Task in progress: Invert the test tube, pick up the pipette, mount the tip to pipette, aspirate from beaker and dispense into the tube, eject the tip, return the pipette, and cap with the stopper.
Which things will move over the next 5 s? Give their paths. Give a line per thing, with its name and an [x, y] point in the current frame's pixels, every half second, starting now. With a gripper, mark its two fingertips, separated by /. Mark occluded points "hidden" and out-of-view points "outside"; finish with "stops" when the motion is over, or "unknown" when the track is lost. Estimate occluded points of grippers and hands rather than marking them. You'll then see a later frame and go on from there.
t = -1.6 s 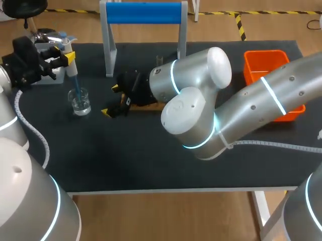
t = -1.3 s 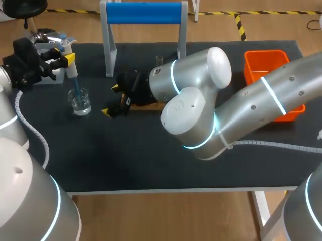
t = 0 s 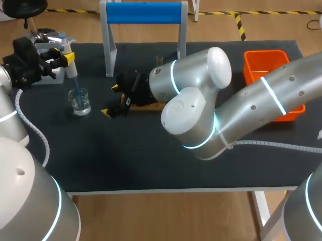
robot's right gripper: [102, 112]/[111, 92] [102, 106]/[108, 83] [105, 72]/[110, 49] [105, 47]/[105, 32] [86, 28]/[86, 28] [69, 27]/[69, 27] [58, 29]/[58, 29] [54, 31]/[54, 31] [52, 33]/[52, 33] [53, 35]/[53, 35] [54, 40]/[54, 40]

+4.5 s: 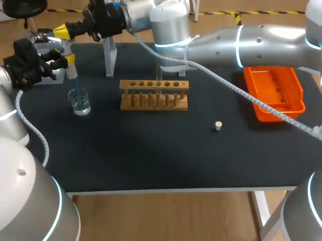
robot's right gripper: [53, 35]/[53, 35] [54, 40]/[54, 40] [55, 42]/[55, 42] [57, 33]/[53, 24] [96, 37]/[91, 20] [139, 48]/[135, 32] [164, 58]/[160, 41] [168, 68]/[164, 51] [165, 75]/[161, 58] [159, 82]/[156, 65] [154, 81]/[153, 64]

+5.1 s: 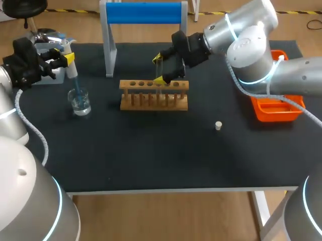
white pipette with blue tip: [70, 67] [70, 67] [70, 67] [68, 61] [68, 51] [82, 33] [113, 16] [137, 9] [153, 6] [159, 6] [159, 8]
robot's left gripper: [68, 51]/[73, 54] [68, 51]/[73, 54] [68, 51]/[73, 54] [66, 44]/[71, 48] [65, 34]/[70, 38] [81, 11]/[86, 16] outside outside outside outside outside

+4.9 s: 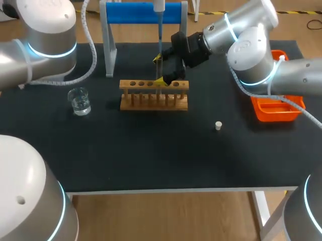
white pipette with blue tip: [159, 7] [159, 10] [158, 11] [157, 12] [158, 9] [159, 7] [159, 12] [158, 15] stops

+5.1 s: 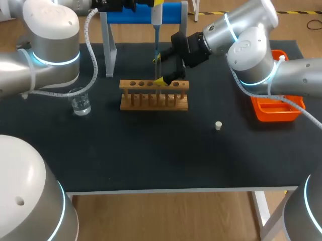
white pipette with blue tip: [157, 17] [157, 19] [157, 21] [157, 23] [157, 24] [157, 26] stops
robot's left gripper: outside outside outside/[163, 1] outside/[162, 4] [160, 1]/[163, 4] [160, 3]/[163, 7] stops

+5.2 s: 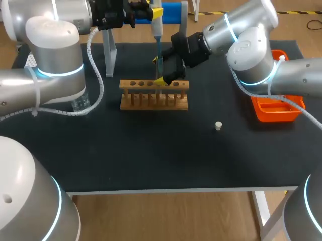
robot's left gripper: [160, 5]/[162, 9] [160, 7]/[163, 11] [164, 8]/[166, 13] stops
robot's right gripper: [154, 83]/[153, 64] [154, 83]/[153, 64] [154, 83]/[153, 64] [154, 83]/[153, 64] [154, 83]/[153, 64] [154, 83]/[153, 64] [160, 81]/[158, 63] [176, 81]/[176, 62] [187, 59]/[189, 41] [192, 13]/outside outside

